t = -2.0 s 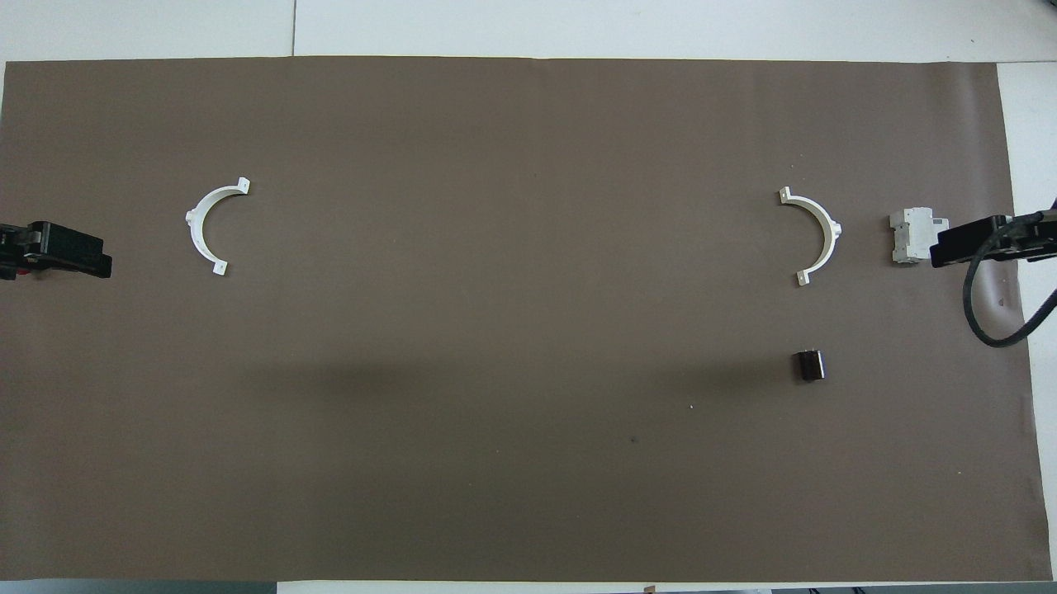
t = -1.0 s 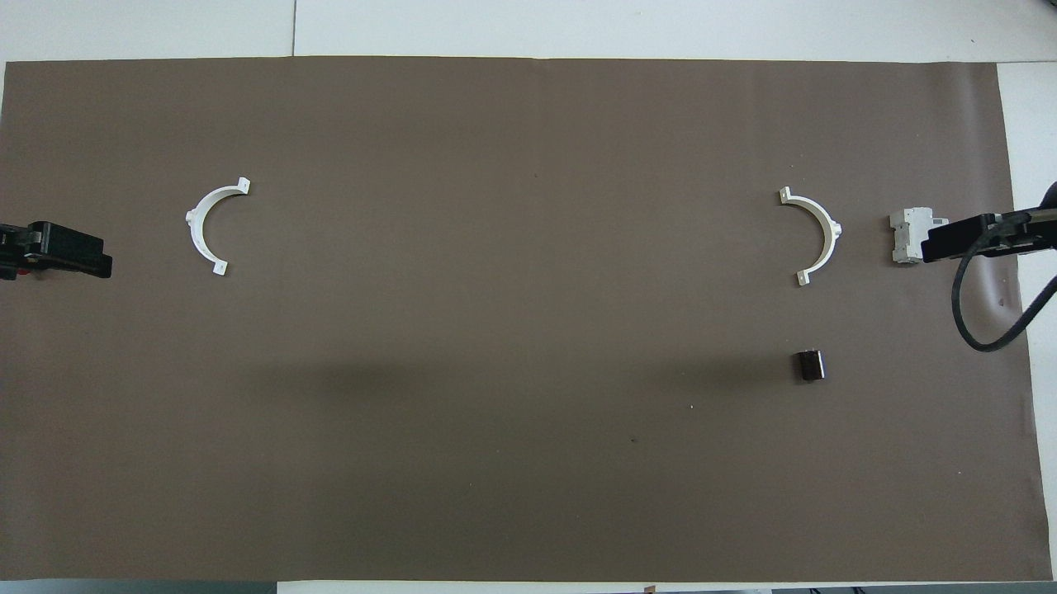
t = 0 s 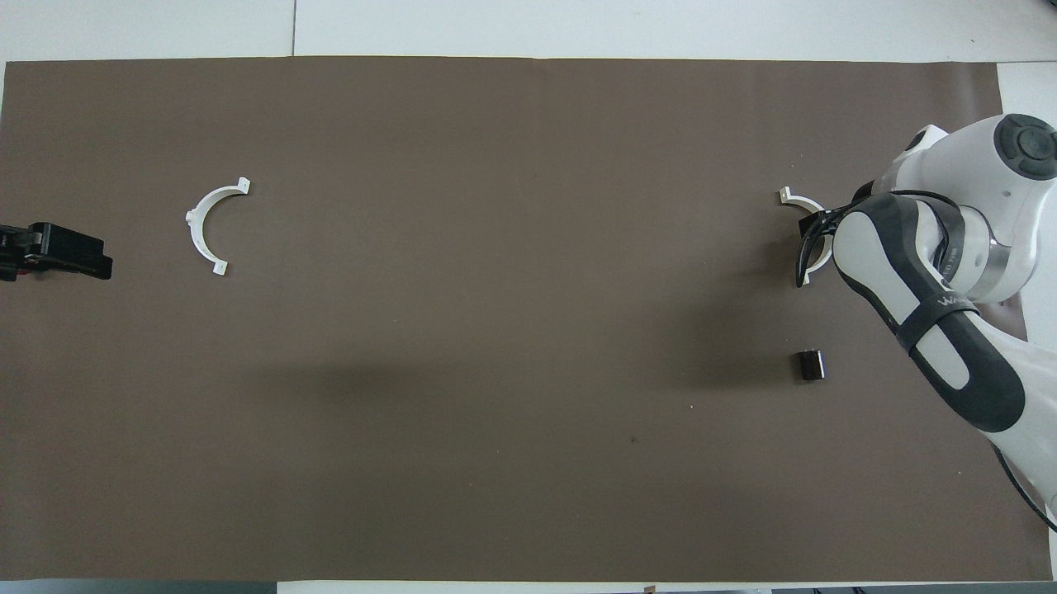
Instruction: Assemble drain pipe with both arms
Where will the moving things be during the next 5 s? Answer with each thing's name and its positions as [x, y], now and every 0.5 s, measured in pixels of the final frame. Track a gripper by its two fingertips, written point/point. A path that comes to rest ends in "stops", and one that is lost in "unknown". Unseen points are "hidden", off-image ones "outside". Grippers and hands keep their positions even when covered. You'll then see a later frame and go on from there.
white half-ring pipe clamp: [216, 226] [216, 226] [216, 226] [216, 226] [216, 226] [212, 218] [224, 204] [304, 197] [423, 227] [470, 227] [488, 240]
white half-ring pipe clamp: [813, 236] [812, 236] [773, 236] [621, 226] [549, 233] [545, 247] stops
robot's left gripper: [99, 267]/[10, 271] [120, 263]/[38, 267] [165, 241]/[97, 240] [201, 223]/[143, 214] [216, 222]/[164, 213] [193, 211]/[180, 209] [186, 196]/[173, 194] [293, 192]/[279, 191] [419, 232]/[406, 232] [455, 225]/[442, 226] [475, 238]/[462, 239]
robot's right gripper: [851, 227]/[804, 234] [842, 230]/[807, 237] [828, 232]/[816, 235] [685, 205]/[671, 207] [559, 240]/[546, 240] [568, 248]/[555, 249] [571, 248]/[551, 250] [674, 203]/[606, 201] [942, 235]/[851, 225] [940, 261]/[856, 257] [952, 260]/[868, 257]

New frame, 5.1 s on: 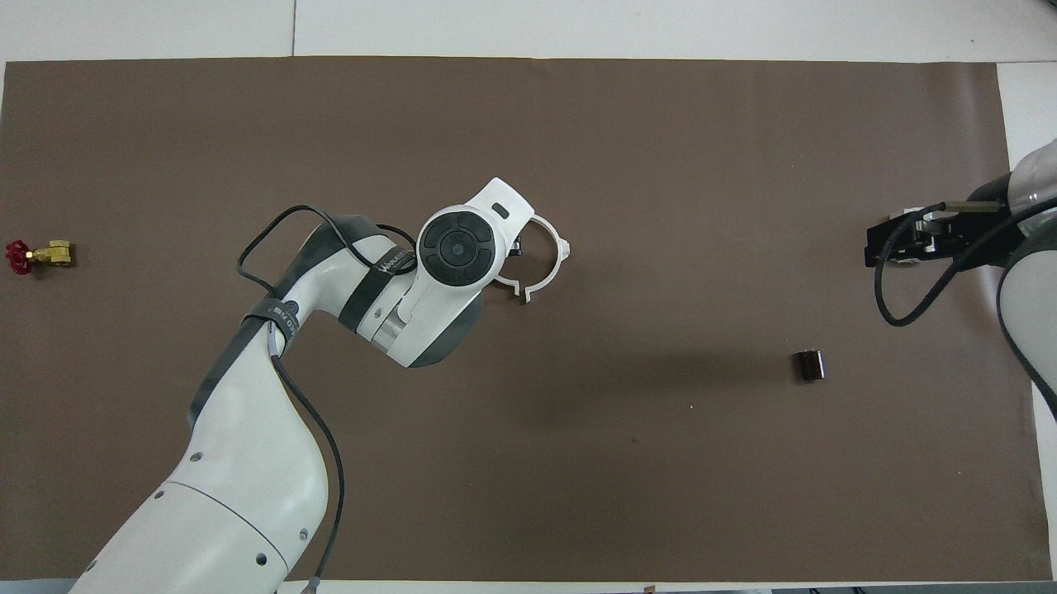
robot's left gripper: [479, 244]/[467, 244] [483, 245]/[470, 246] [486, 248]/[474, 249] [486, 250]/[474, 250] [486, 250]/[473, 250] [497, 238]/[452, 242] [395, 200]/[333, 217] [243, 191]/[174, 211] [137, 215]/[57, 234] [116, 234]/[33, 252] [106, 247]/[22, 259]
robot's right gripper: [954, 261]/[870, 258] [956, 262]/[873, 257] [978, 257]/[893, 253] [986, 256]/[902, 253] [994, 257]/[909, 253] stops

